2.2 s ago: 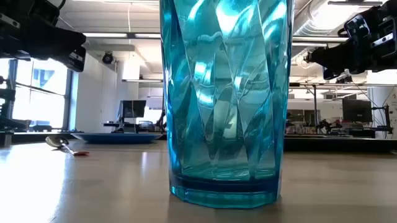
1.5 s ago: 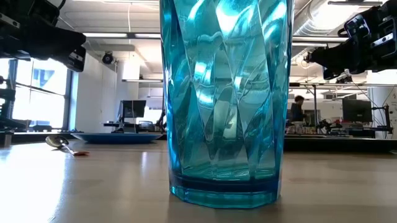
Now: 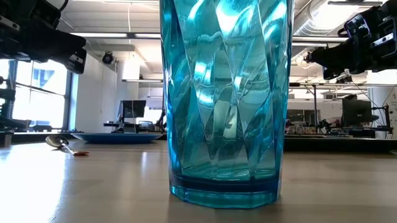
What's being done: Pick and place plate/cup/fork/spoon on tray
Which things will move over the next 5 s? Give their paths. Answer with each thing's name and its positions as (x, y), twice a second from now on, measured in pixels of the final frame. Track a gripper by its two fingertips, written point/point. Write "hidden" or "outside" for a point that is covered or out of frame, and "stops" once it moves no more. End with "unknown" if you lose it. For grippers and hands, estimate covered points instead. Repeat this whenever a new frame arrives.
robot's left gripper: (83, 43)/(83, 43) (87, 19)/(86, 19) (99, 45)/(99, 44) (102, 56)/(102, 55) (108, 59)/(108, 58) (110, 72)/(111, 71) (109, 81)/(110, 80) (107, 85)/(109, 83) (99, 91)/(106, 90) (102, 82)/(110, 80) (104, 90)/(113, 88)
robot's right gripper: (305, 69)/(305, 69) (303, 70)/(303, 70) (296, 61)/(296, 61) (303, 78)/(303, 78) (294, 86)/(295, 89) (247, 67)/(254, 73) (203, 76)/(211, 81) (192, 94)/(200, 98) (192, 99)/(200, 103) (188, 97)/(195, 101) (187, 98)/(194, 101)

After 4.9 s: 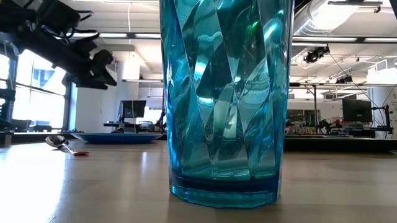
robot's left gripper: (107, 87)/(115, 84) (101, 107)/(110, 105) (108, 113)/(117, 112) (111, 121)/(120, 121) (122, 106)/(130, 106) (121, 78)/(129, 79) (116, 75)/(124, 77) (113, 77)/(120, 79) (110, 71)/(118, 73) stops
robot's right gripper: (187, 97)/(194, 101) (185, 94)/(191, 96) (185, 93)/(191, 96) (187, 99)/(194, 101) (163, 111)/(171, 115) (155, 125)/(164, 129) (154, 126)/(162, 130) (141, 118)/(149, 121) (117, 121)/(125, 120) (113, 125)/(120, 122) (116, 140)/(123, 133)

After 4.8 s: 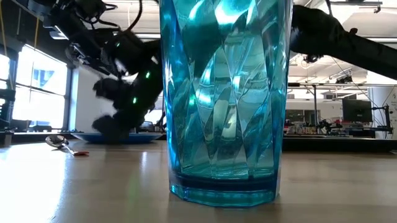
blue plate: (117, 138) (117, 138) (117, 138) (129, 134) (140, 131) (141, 126) (138, 106) (172, 105) (226, 114) (269, 122) (282, 135)
robot's right gripper: (108, 142)/(116, 136) (119, 138)/(126, 131) (122, 142)/(126, 136) (127, 144)/(128, 143) (134, 136)/(134, 135) (132, 118)/(132, 118) (120, 98)/(120, 98) (161, 93)/(161, 93) (208, 105)/(208, 105) (241, 121)/(241, 121) (250, 136)/(250, 136)

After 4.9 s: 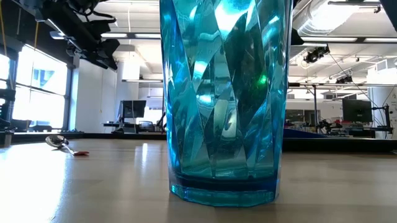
robot's left gripper: (107, 66)/(115, 67) (107, 67)/(115, 68) (109, 71)/(117, 72) (126, 68)/(133, 68) (126, 43)/(131, 41) (122, 38)/(128, 36) (130, 17)/(131, 11) (117, 15)/(120, 9) (114, 17)/(118, 13) (109, 5)/outside outside
robot's right gripper: (252, 136)/(252, 136) (246, 142)/(246, 142) (233, 139)/(238, 134) (193, 106)/(200, 102) (142, 83)/(149, 88) (131, 85)/(139, 88) (116, 75)/(123, 77) (114, 88)/(121, 91) (86, 107)/(95, 108) (66, 94)/(76, 98) (74, 118)/(84, 120)

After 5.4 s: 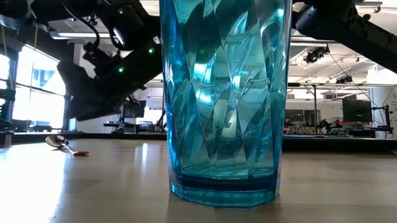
metal spoon with red handle: (65, 145) (65, 145) (65, 145) (57, 146) (59, 146) (80, 146) (91, 146) (97, 146) (109, 145) (120, 145) (120, 142)
robot's left gripper: (125, 3)/outside (127, 4)/outside (129, 13)/(133, 8) (130, 20)/(135, 17) stops
robot's right gripper: (67, 117)/(78, 119) (75, 138)/(91, 138) (84, 147)/(97, 147) (51, 140)/(66, 142) (56, 157)/(72, 156) (100, 157)/(111, 155) (104, 154)/(109, 153) (108, 154)/(109, 154) (126, 151)/(126, 151) (119, 150)/(119, 150) (133, 145)/(133, 145)

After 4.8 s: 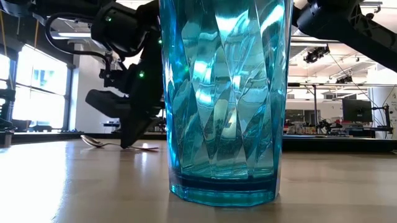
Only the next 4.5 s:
metal spoon with red handle: (117, 145) (125, 136) (134, 128) (156, 123) hidden hidden hidden hidden hidden hidden
robot's left gripper: (129, 22)/(134, 19) (129, 23)/(134, 20) (128, 23)/(134, 21) (127, 23)/(133, 22) (127, 24)/(132, 23) (127, 24)/(132, 23) (127, 25)/(132, 24) (123, 28)/(130, 28) stops
robot's right gripper: (125, 150)/(126, 150) (146, 131)/(146, 131) (158, 128)/(158, 128) (166, 115)/(166, 115) (207, 78)/(207, 78) (214, 90)/(214, 90) (206, 106)/(206, 106) (204, 124)/(204, 124) (204, 133)/(211, 132) (203, 145)/(207, 144)

